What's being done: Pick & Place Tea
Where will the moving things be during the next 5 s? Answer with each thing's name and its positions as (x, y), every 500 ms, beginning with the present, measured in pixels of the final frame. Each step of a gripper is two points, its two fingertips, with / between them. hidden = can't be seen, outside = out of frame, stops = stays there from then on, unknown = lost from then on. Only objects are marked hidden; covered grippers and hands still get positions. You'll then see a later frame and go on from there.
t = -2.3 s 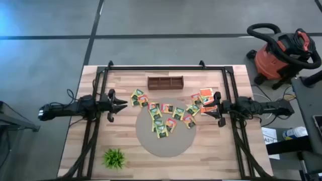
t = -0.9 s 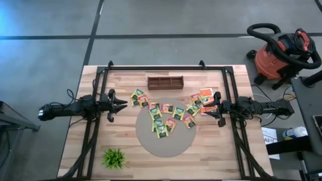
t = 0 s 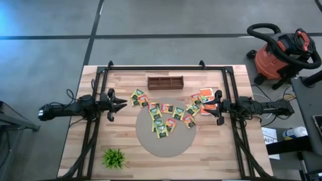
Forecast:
orange tea packet: (208, 99) (208, 99) (208, 99) (208, 99) (208, 99) (208, 99) (208, 99) (207, 98) (206, 97) (206, 94) (204, 89)
robot's left gripper: (128, 103)/(128, 105) (123, 97)/(122, 98) (123, 96)/(122, 97) (124, 95)/(122, 95) (126, 95)/(125, 96) stops
robot's right gripper: (203, 110)/(203, 104) (207, 92)/(206, 93) (207, 86)/(207, 87) (199, 90)/(202, 89) (206, 102)/(210, 99) (213, 104)/(217, 97) (212, 104)/(216, 99) (209, 108)/(212, 104) (210, 106)/(210, 106) (209, 102)/(209, 102) (210, 89)/(210, 89)

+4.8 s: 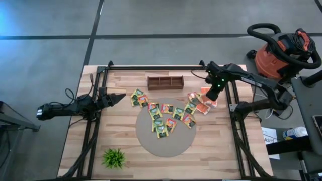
orange tea packet: (206, 91) (202, 86) (182, 84) (170, 83) (165, 82) (162, 80) (159, 79) stops
robot's left gripper: (127, 96)/(127, 96) (127, 95)/(126, 95) (128, 94)/(128, 93) (130, 90)/(131, 88) (135, 85)/(133, 82) (144, 82)/(143, 79) (155, 80)/(154, 76) stops
robot's right gripper: (212, 92)/(212, 92) (205, 88)/(205, 88) (187, 82)/(187, 82) (171, 79)/(171, 79) (159, 74)/(159, 74) (157, 76)/(157, 76) (158, 77)/(158, 77) (159, 82)/(159, 82) (159, 80)/(159, 80) stops

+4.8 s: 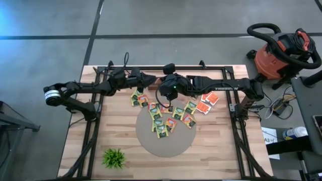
orange tea packet: (158, 80) (157, 80) (158, 80) (159, 80) (159, 80) (159, 80) (159, 80) (160, 80) (156, 85) (155, 90) (155, 95)
robot's left gripper: (155, 79)/(155, 76) (156, 80)/(156, 76) (156, 80)/(156, 76) (155, 80)/(156, 77) (155, 80)/(156, 77) (155, 80)/(155, 77) (155, 80)/(155, 77) (155, 81)/(156, 77) (155, 80)/(155, 75) (155, 80)/(155, 75) (151, 93)/(154, 94)
robot's right gripper: (161, 78)/(161, 78) (160, 77)/(160, 77) (163, 75)/(163, 75) (163, 76)/(163, 76) (164, 76)/(164, 76) (164, 76)/(164, 76) (164, 76)/(164, 76) (164, 75)/(164, 75) (159, 76)/(159, 76) (157, 82)/(157, 82) (164, 104)/(164, 104)

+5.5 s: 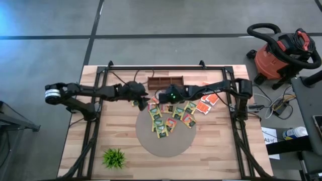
orange tea packet: (154, 100) (154, 99) (155, 98) (156, 98) (156, 99) (156, 98) (156, 97) (155, 93) (152, 84) (150, 72) (151, 72)
robot's left gripper: (148, 95)/(150, 99) (152, 95)/(153, 100) (152, 94)/(153, 98) (152, 98)/(153, 102) (153, 100)/(155, 104) (155, 100)/(157, 104) (155, 100)/(157, 104) (154, 97)/(156, 101) (146, 89)/(149, 92) (143, 88)/(146, 91) (141, 86)/(145, 90)
robot's right gripper: (161, 100)/(166, 101) (157, 101)/(162, 102) (158, 95)/(162, 96) (158, 94)/(162, 95) (159, 96)/(164, 98) (158, 95)/(161, 96) (158, 95)/(159, 95) (157, 93)/(157, 93) (160, 73)/(160, 73) (152, 71)/(152, 71) (153, 71)/(153, 71)

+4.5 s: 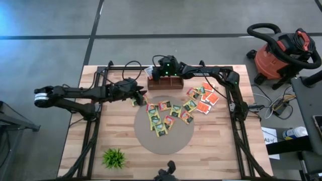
orange tea packet: (150, 72) (151, 72) (152, 74) (153, 78) (154, 82) stops
robot's left gripper: (143, 88)/(146, 91) (141, 86)/(145, 90) (141, 86)/(145, 90) (142, 86)/(145, 90) (142, 85)/(145, 88) (139, 91)/(142, 94) (144, 90)/(147, 93) (153, 84)/(155, 88) (152, 83)/(153, 87) (152, 83)/(153, 87) (155, 80)/(155, 81)
robot's right gripper: (152, 71)/(152, 71) (153, 71)/(153, 71) (153, 72)/(153, 72) (152, 73)/(154, 72) (155, 74)/(158, 73) (156, 85)/(157, 80) (161, 85)/(163, 81) (174, 84)/(176, 80) (177, 85)/(180, 81) stops

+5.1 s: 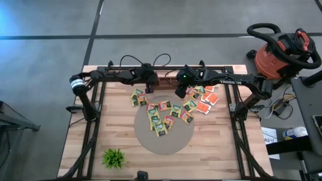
orange tea packet: (208, 87) (208, 87) (208, 87) (208, 87) (208, 87) (208, 87) (208, 87) (208, 87) (204, 88) (201, 88) (199, 88)
robot's left gripper: (155, 79)/(155, 79) (153, 74)/(153, 75) (154, 72)/(154, 74) (154, 70)/(154, 73) (156, 62)/(157, 65) (159, 77)/(160, 80) (158, 79)/(159, 81) (158, 81)/(159, 84) (153, 80)/(154, 83) (150, 80)/(152, 83) (149, 80)/(151, 83)
robot's right gripper: (177, 85)/(179, 81) (177, 85)/(179, 81) (177, 85)/(179, 81) (177, 85)/(179, 81) (194, 84)/(197, 82) (206, 90)/(209, 87) (211, 86)/(214, 85) (208, 88)/(212, 87) (204, 89)/(208, 89) (198, 87)/(201, 86) (198, 88)/(202, 86)

